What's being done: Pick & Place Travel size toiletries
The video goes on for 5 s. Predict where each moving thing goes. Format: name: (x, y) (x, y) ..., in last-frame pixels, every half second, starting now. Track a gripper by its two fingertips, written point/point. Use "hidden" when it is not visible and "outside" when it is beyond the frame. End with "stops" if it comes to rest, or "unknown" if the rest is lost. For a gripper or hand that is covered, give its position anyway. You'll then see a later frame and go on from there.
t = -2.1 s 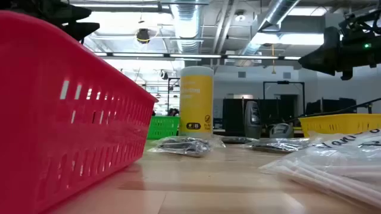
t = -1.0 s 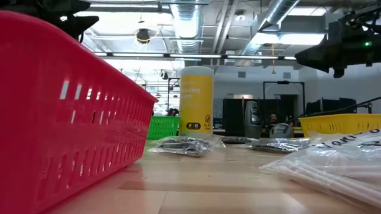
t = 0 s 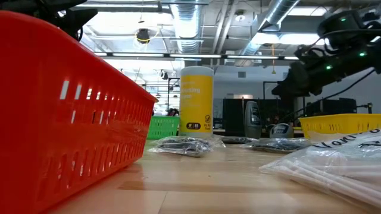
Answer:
gray Dove deodorant: (253, 121) (253, 121) (252, 121) (252, 119) (251, 111) (250, 103) (240, 85) (223, 62) (207, 38) (181, 21) (144, 19)
robot's left gripper: (98, 5)/outside (98, 5)/outside (98, 5)/outside (98, 5)/outside (98, 5)/outside (98, 5)/outside (100, 8)/outside (121, 21)/(116, 9) (141, 30)/(136, 18) (146, 25)/(140, 12) (145, 27)/(140, 13)
robot's right gripper: (269, 93)/(276, 96) (254, 109)/(262, 109) (247, 121)/(255, 118) (238, 130)/(246, 126) (239, 132)/(244, 129) (237, 125)/(243, 123) (242, 86)/(247, 88) (222, 49)/(225, 56) (193, 40)/(196, 49) (168, 13)/(169, 32) outside/(122, 30)

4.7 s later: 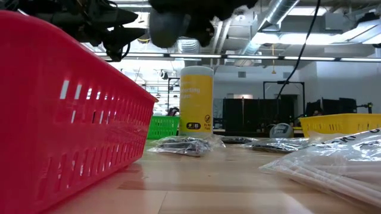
gray Dove deodorant: (168, 15) (128, 23) (121, 49) (115, 71) (113, 78) (111, 83) stops
robot's right gripper: (148, 6)/(150, 29) (102, 10)/(110, 39) (77, 25)/(88, 56) (83, 39)/(93, 64) (84, 39)/(94, 65) (82, 34)/(94, 67) (90, 28)/(99, 59) (136, 32)/(135, 54) (208, 72)/(201, 79) (258, 101)/(249, 98) (278, 103)/(268, 100)

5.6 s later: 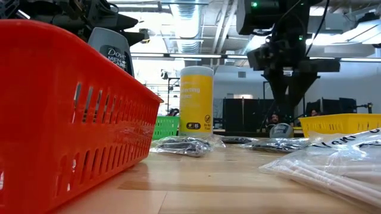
gray Dove deodorant: (282, 133) (282, 133) (282, 133) (282, 133) (282, 133) (282, 133) (283, 133) (287, 133) (292, 132) (281, 118) (261, 97)
yellow plastic basket: (343, 127) (343, 127) (343, 127) (343, 127) (343, 127) (344, 127) (348, 127) (351, 127) stops
robot's right gripper: (288, 110)/(276, 106) (286, 113)/(270, 108) (293, 124)/(275, 119) (290, 125)/(271, 119) (289, 131)/(269, 124) (287, 131)/(268, 124) (294, 150)/(273, 142) (284, 147)/(272, 143) (281, 145)/(275, 142) (272, 138)/(267, 136) (244, 99)/(241, 98)

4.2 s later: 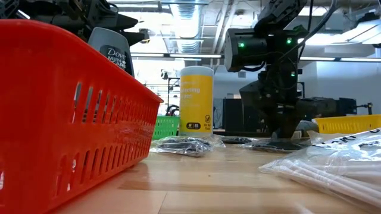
gray Dove deodorant: (293, 131) (273, 110) (249, 85) (210, 53) (186, 28) (176, 9) (176, 8) (176, 8) (176, 8) (175, 10) (163, 13)
robot's left gripper: (145, 31)/(139, 18) (145, 31)/(139, 18) (145, 29)/(139, 16) (145, 26)/(140, 15) (147, 30)/(143, 19) (167, 35)/(165, 23) (180, 29)/(178, 11) (190, 29)/(190, 12) (190, 24)/(190, 12) (190, 22)/(189, 11) (183, 31)/(181, 18)
robot's right gripper: (283, 144)/(276, 142) (265, 130)/(260, 128) (229, 74)/(227, 73) (192, 45)/(192, 46) outside/(171, 3) outside outside outside outside outside outside/(173, 3)

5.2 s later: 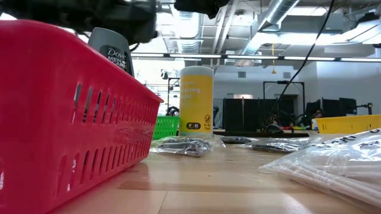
gray Dove deodorant: (112, 85) (112, 85) (112, 85) (112, 85) (112, 85) (120, 85) (112, 126) (110, 134) stops
gray Dove deodorant: (142, 10) (93, 12) (63, 20) (59, 25) (58, 25) (72, 35) (74, 64) (73, 68) stops
robot's left gripper: (157, 29)/(153, 15) (111, 23)/(91, 1) (88, 5)/outside (86, 15)/outside (84, 35)/outside (87, 37)/outside (91, 31)/outside outside (168, 50)/(163, 39) (175, 66)/(174, 59) (174, 67)/(173, 61)
robot's right gripper: outside/(174, 6) (179, 10)/(179, 16) (180, 13)/(180, 19) (181, 14)/(181, 19) (181, 15)/(181, 21) (181, 15)/(181, 21) (182, 17)/(182, 22) (195, 37)/(194, 42) (212, 70)/(211, 73) (218, 98)/(219, 98) (222, 128)/(223, 126)

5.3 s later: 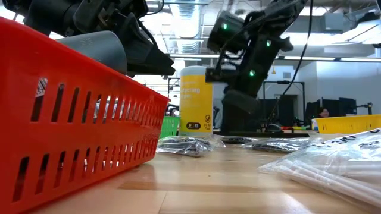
round mirror in plastic wrap: (235, 140) (236, 140) (236, 139) (232, 130) (218, 83) (208, 58) (199, 45) (193, 34) (190, 29) (181, 40) (168, 62)
robot's left gripper: (174, 67)/(173, 61) (174, 67)/(173, 61) (174, 67)/(173, 61) (174, 67)/(173, 61) (176, 60)/(174, 57) (176, 21)/(174, 24) (178, 22)/(173, 33) (182, 20)/(178, 28) (182, 24)/(181, 26) (179, 31)/(179, 31) (161, 59)/(161, 59)
robot's right gripper: (222, 135)/(222, 132) (220, 141)/(221, 138) (225, 142)/(225, 142) (218, 129)/(218, 129) (210, 71)/(210, 71) (205, 45)/(205, 45) (196, 21)/(196, 21) (191, 11)/(191, 11) (188, 7)/(188, 7) (189, 15)/(189, 16) (194, 40)/(194, 44)

